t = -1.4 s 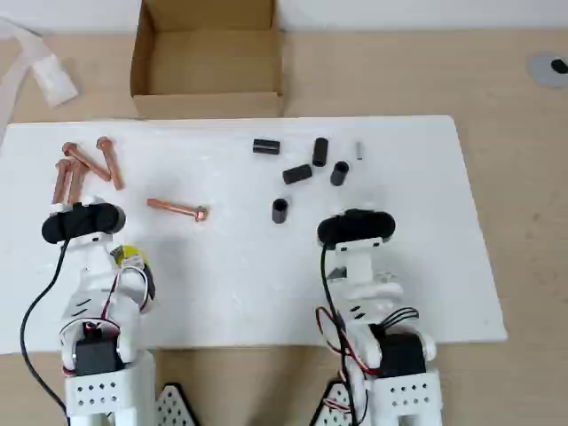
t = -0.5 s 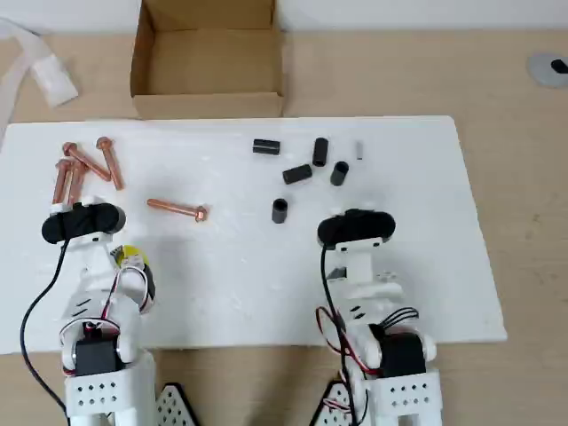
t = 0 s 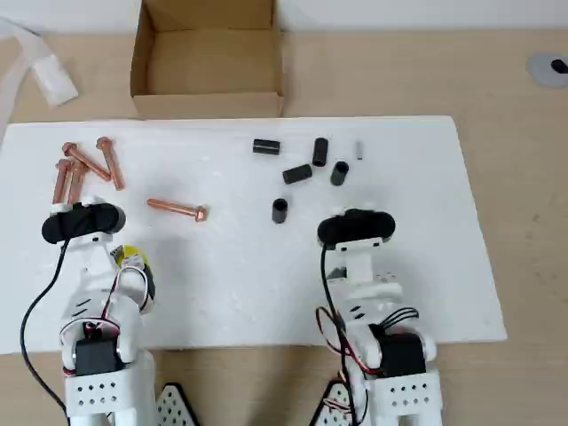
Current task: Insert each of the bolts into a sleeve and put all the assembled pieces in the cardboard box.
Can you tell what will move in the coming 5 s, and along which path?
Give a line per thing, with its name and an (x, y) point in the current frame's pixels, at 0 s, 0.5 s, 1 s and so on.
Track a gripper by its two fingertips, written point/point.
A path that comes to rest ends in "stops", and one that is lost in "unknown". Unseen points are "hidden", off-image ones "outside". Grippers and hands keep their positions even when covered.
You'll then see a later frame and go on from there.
copper bolt: (60, 188) (60, 188) (60, 188) (60, 188) (60, 188) (60, 188) (60, 188) (62, 188) (82, 191) (98, 193) (98, 193)
copper bolt: (87, 162) (87, 162) (87, 162) (87, 162) (87, 162) (87, 162) (87, 162) (87, 162) (98, 154) (106, 149) (107, 148)
copper bolt: (111, 163) (111, 163) (111, 163) (111, 163) (111, 163) (111, 163) (111, 163) (111, 163) (120, 161) (133, 158) (146, 157)
copper bolt: (75, 191) (75, 191) (75, 191) (75, 191) (75, 191) (75, 191) (75, 191) (75, 191) (91, 197) (106, 201) (106, 201)
left gripper: (110, 238)/(119, 238) (110, 238)/(119, 238) (110, 238)/(119, 238) (100, 229)/(110, 227) (74, 205)/(86, 201) (48, 182)/(63, 174) (43, 183)/(63, 167) (37, 185)/(64, 163) (43, 185)/(67, 165) (60, 176)/(85, 153) (80, 178)/(105, 157)
right gripper: (349, 225)/(358, 225) (349, 225)/(358, 225) (349, 225)/(358, 225) (353, 222)/(362, 222) (365, 214)/(374, 214) (376, 206)/(386, 206) (362, 173)/(373, 173) (330, 169)/(343, 167) (330, 169)/(343, 167) (328, 179)/(342, 178) (328, 179)/(342, 178)

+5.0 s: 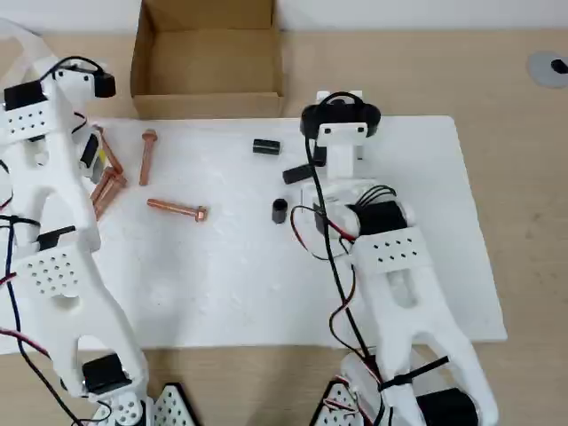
copper bolt: (98, 193) hidden hidden hidden (39, 176) (48, 200) (46, 212) (57, 222) (60, 227) stops
copper bolt: (146, 157) (149, 157) (152, 158) (154, 158) (154, 158) (154, 158) (154, 158) (154, 158) (154, 158) (160, 160) (171, 165)
copper bolt: (106, 201) (112, 205) (117, 210) (121, 214) stops
left gripper: (80, 178)/(105, 157) (81, 165)/(102, 148) (82, 152)/(100, 139) (70, 144)/(84, 135) (19, 161)/(30, 153) (31, 191)/(42, 182) (34, 207)/(46, 198) (47, 218)/(60, 211) (50, 222)/(64, 215) stops
right gripper: (328, 179)/(342, 178) (319, 182)/(335, 179) (311, 186)/(328, 180) (302, 186)/(321, 177) (297, 174)/(315, 158) (293, 162)/(309, 138) (283, 167)/(295, 138) (278, 171)/(288, 140) (278, 171)/(288, 140) (281, 173)/(292, 142) (285, 171)/(296, 141)

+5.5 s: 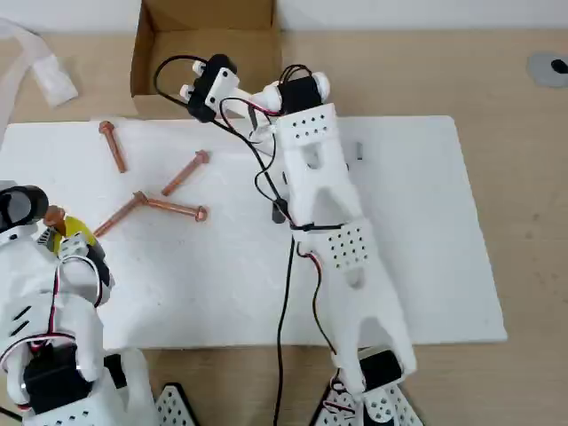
copper bolt: (62, 229) (62, 229) (60, 230) (50, 234) (48, 233) (47, 232) (47, 232) (41, 232) (32, 232) hidden (96, 197)
copper bolt: (186, 173) (196, 186) (197, 186) (197, 186) (197, 186) (197, 186) hidden hidden hidden (197, 186) (197, 186)
black sleeve: hidden hidden hidden hidden hidden (247, 245) (244, 245) (242, 243) (241, 241) (237, 145) (281, 210)
left gripper: (52, 225)/(66, 217) (52, 225)/(66, 217) (50, 225)/(63, 218) (39, 230)/(52, 223) (37, 228)/(51, 221) (36, 227)/(50, 220) (36, 227)/(50, 220) (30, 226)/(43, 219) (12, 226)/(20, 218) (0, 227)/(0, 218) (75, 188)/(92, 180)
right gripper: (286, 164)/(300, 136) (273, 157)/(289, 131) (226, 186)/(246, 163) (239, 211)/(260, 186) (241, 236)/(258, 215) (241, 250)/(255, 234) (238, 250)/(250, 238) (237, 248)/(249, 237) (240, 220)/(252, 209) (229, 152)/(246, 139) (271, 219)/(288, 207)

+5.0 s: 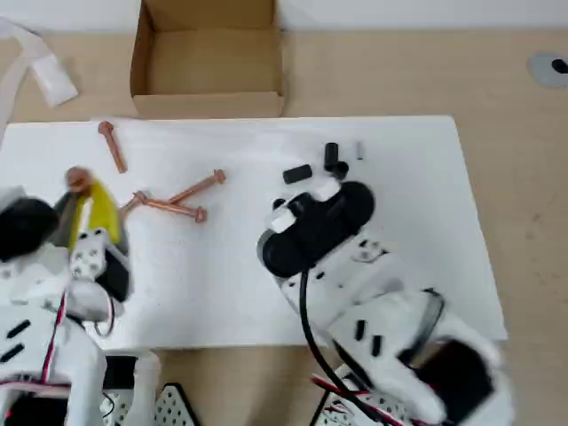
copper bolt: (96, 197) (158, 209) (192, 223) (210, 211) (214, 214) (215, 220) (217, 226) (242, 204) (234, 89) hidden hidden
black sleeve: (281, 210) (247, 220) (228, 231) (225, 234) (225, 236) (224, 236) (221, 236) (244, 215) (235, 96) (236, 45) (241, 67)
left gripper: (75, 188)/(92, 180) (131, 201)/(160, 193) (171, 213)/(197, 209) (191, 199)/(217, 199) (193, 202)/(221, 202) (197, 210)/(230, 214) (201, 219)/(240, 227) (164, 226)/(184, 231) (96, 220)/(103, 222) (88, 232)/(95, 232) (97, 242)/(132, 241)
right gripper: (271, 219)/(288, 207) (235, 226)/(256, 210) (219, 240)/(238, 221) (217, 244)/(235, 223) (218, 245)/(236, 224) (217, 245)/(235, 225) (215, 246)/(234, 225) (234, 217)/(254, 205) (225, 99)/(244, 91) (228, 50)/(245, 43) (236, 72)/(253, 66)

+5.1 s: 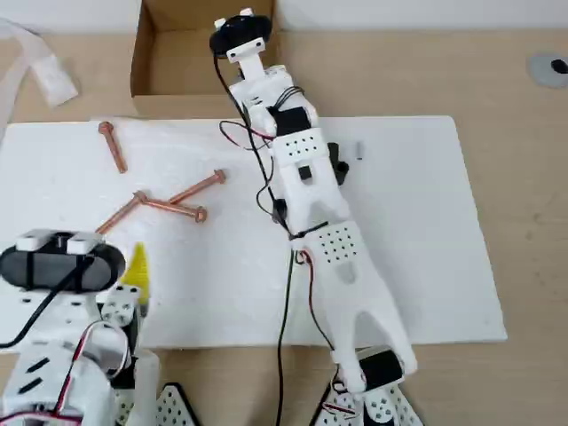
copper bolt: (114, 146) (114, 146) (114, 146) (114, 146) (116, 146) (106, 161) (60, 130) (65, 170) (77, 191) stops
black sleeve: (242, 74) hidden hidden hidden hidden hidden hidden hidden hidden (256, 91) (256, 91)
left gripper: (99, 244)/(140, 242) (93, 199)/(128, 190) (88, 153)/(117, 137) (96, 138)/(125, 120) (104, 138)/(121, 129) (96, 151)/(110, 145) (48, 117)/(61, 111) (55, 156)/(69, 152) (68, 188)/(82, 185) (66, 190)/(80, 187) (69, 193)/(83, 190)
right gripper: (238, 78)/(255, 72) (243, 83)/(263, 75) (249, 88)/(272, 79) (252, 91)/(278, 80) (252, 91)/(279, 80) (252, 91)/(279, 80) (251, 104)/(278, 93) (251, 163)/(281, 154) (265, 186)/(302, 185) (284, 172)/(316, 182) (289, 164)/(319, 178)

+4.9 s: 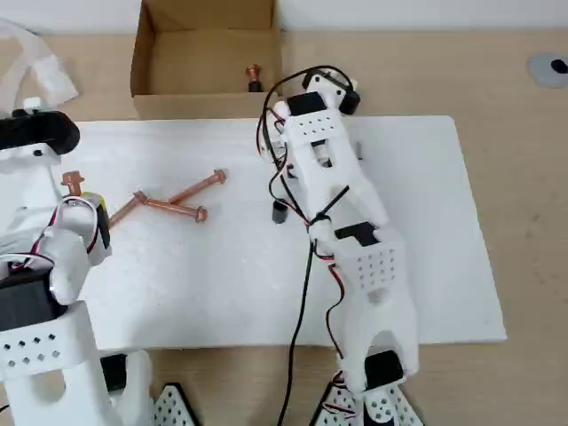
copper bolt: (76, 195) (78, 195) (78, 195) (78, 195) (78, 195) (78, 195) (78, 195) (76, 195) (67, 195) (59, 201) (57, 176)
black sleeve: (297, 174) (300, 172) (300, 172) (301, 177) (299, 176) (282, 184) (269, 190) (267, 186) (265, 168) hidden (265, 185)
left gripper: (68, 193)/(83, 190) (70, 193)/(84, 190) (70, 193)/(84, 190) (70, 193)/(84, 190) (70, 193)/(84, 190) (70, 193)/(84, 190) (70, 193)/(84, 190) (68, 192)/(82, 190) (58, 192)/(73, 188) (49, 198)/(65, 193) (45, 171)/(63, 165)
right gripper: (288, 164)/(319, 177) (294, 163)/(319, 181) (294, 163)/(317, 180) (293, 172)/(311, 181) (291, 172)/(308, 179) (274, 182)/(291, 185) (260, 190)/(277, 189) (259, 186)/(276, 185) (257, 169)/(274, 168) (267, 132)/(285, 129) (263, 159)/(282, 151)

